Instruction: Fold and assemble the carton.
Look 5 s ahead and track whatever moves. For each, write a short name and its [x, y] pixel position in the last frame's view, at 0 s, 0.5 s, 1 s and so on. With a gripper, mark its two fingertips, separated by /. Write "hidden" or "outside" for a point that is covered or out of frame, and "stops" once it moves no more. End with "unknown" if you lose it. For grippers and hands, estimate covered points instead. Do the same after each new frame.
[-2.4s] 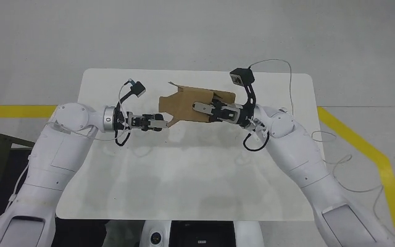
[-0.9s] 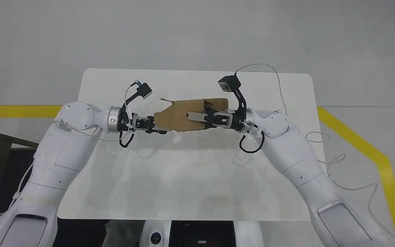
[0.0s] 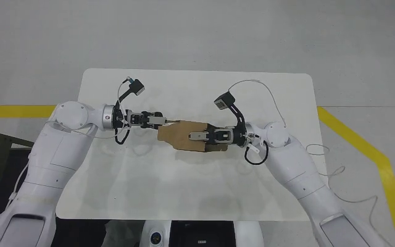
brown cardboard carton: [191, 136] [189, 133] [187, 136] [184, 137] [183, 135] [184, 134] [188, 132] [193, 130] [192, 130] [188, 131] [185, 131]
robot's left gripper: [163, 121]/[166, 121] [165, 124]/[167, 124] [159, 117]/[159, 116] [162, 123]/[163, 121] [166, 128]/[167, 126] [164, 127]/[165, 124] [161, 122]/[162, 121] [161, 126]/[166, 125] [162, 130]/[167, 128] [166, 132]/[169, 130] [170, 135]/[172, 132]
robot's right gripper: [189, 136]/[188, 136] [188, 133]/[188, 133] [186, 135]/[186, 135] [181, 136]/[181, 136] [179, 135]/[179, 135] [183, 133]/[183, 133] [194, 129]/[194, 129] [191, 129]/[191, 129] [185, 130]/[185, 130] [178, 132]/[178, 132] [174, 132]/[174, 132]

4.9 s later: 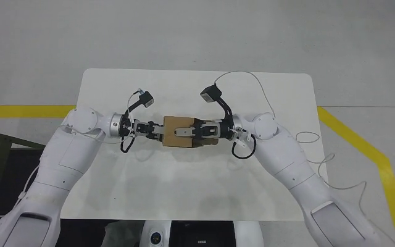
brown cardboard carton: [185, 132] [187, 132] [192, 134] [193, 136] stops
robot's left gripper: [169, 134]/[170, 131] [163, 129]/[164, 125] [164, 114]/[168, 125] [163, 107]/[170, 131] [163, 107]/[170, 131] [167, 108]/[174, 143] [168, 116]/[172, 154] [172, 118]/[180, 154] [176, 121]/[185, 156] [180, 123]/[189, 157] [181, 124]/[189, 158]
robot's right gripper: [175, 132]/[174, 132] [179, 131]/[179, 131] [182, 133]/[182, 133] [183, 135]/[183, 135] [184, 130]/[187, 135] [191, 129]/[194, 133] [197, 129]/[199, 131] [204, 142]/[205, 142] [210, 149]/[210, 149] [203, 144]/[203, 144] [194, 145]/[194, 145]

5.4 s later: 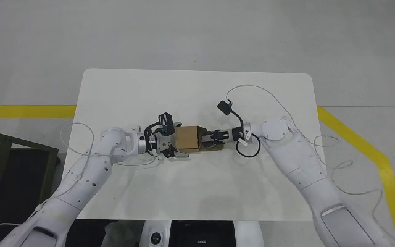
robot's right gripper: [201, 139]/[201, 139] [205, 136]/[205, 136] [198, 141]/[198, 141] [192, 143]/[192, 143] [199, 139]/[200, 139] [216, 137]/[219, 138] [219, 141]/[227, 143] [211, 141]/[218, 143] [200, 137]/[206, 137] [197, 136]/[205, 137] [194, 139]/[202, 139]

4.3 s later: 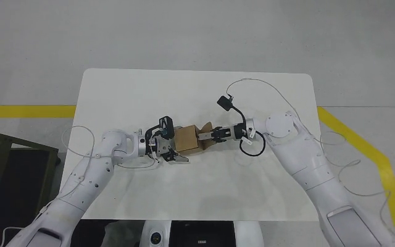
robot's right gripper: [198, 137]/[205, 138] [197, 137]/[206, 138] [192, 140]/[198, 141] [193, 142]/[197, 144] [196, 143]/[201, 145] [198, 143]/[202, 146] [196, 148]/[200, 150] stops

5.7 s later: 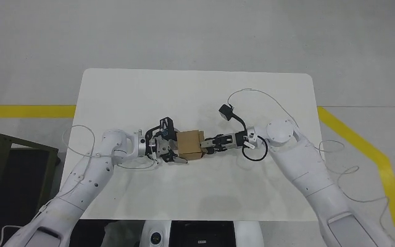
brown cardboard carton: [191, 145] [189, 140] [188, 141] [186, 141] [185, 141] [183, 141] stops
robot's left gripper: [181, 130]/[187, 163] [177, 123]/[184, 157] [177, 124]/[184, 158] stops
robot's right gripper: [200, 145]/[204, 147] [202, 145]/[206, 147] [202, 144]/[204, 146] [200, 144]/[201, 146] [198, 145]/[200, 147] [194, 145]/[197, 146] [191, 144]/[194, 145] [191, 143]/[194, 144] [193, 143]/[196, 144] [192, 143]/[195, 144] [188, 141]/[192, 142]

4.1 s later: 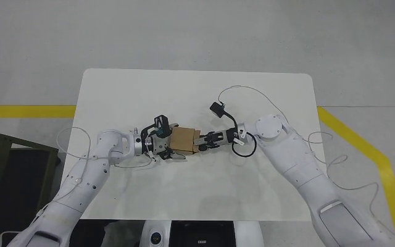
robot's left gripper: [178, 126]/[185, 160] [178, 126]/[185, 160] [178, 127]/[184, 160] [177, 127]/[184, 160] [178, 126]/[185, 160] [178, 126]/[185, 159] [170, 119]/[179, 151] [149, 101]/[164, 130] [129, 79]/[150, 103] [122, 68]/[144, 91] [119, 66]/[142, 87]
robot's right gripper: [193, 143]/[196, 144] [191, 142]/[194, 143] [189, 140]/[193, 142] [197, 140]/[199, 141] [193, 147]/[193, 147] [192, 144]/[192, 144] [202, 133]/[207, 134] [218, 121]/[226, 107] [236, 106]/[253, 81] [248, 91]/[273, 63] [250, 88]/[275, 60]

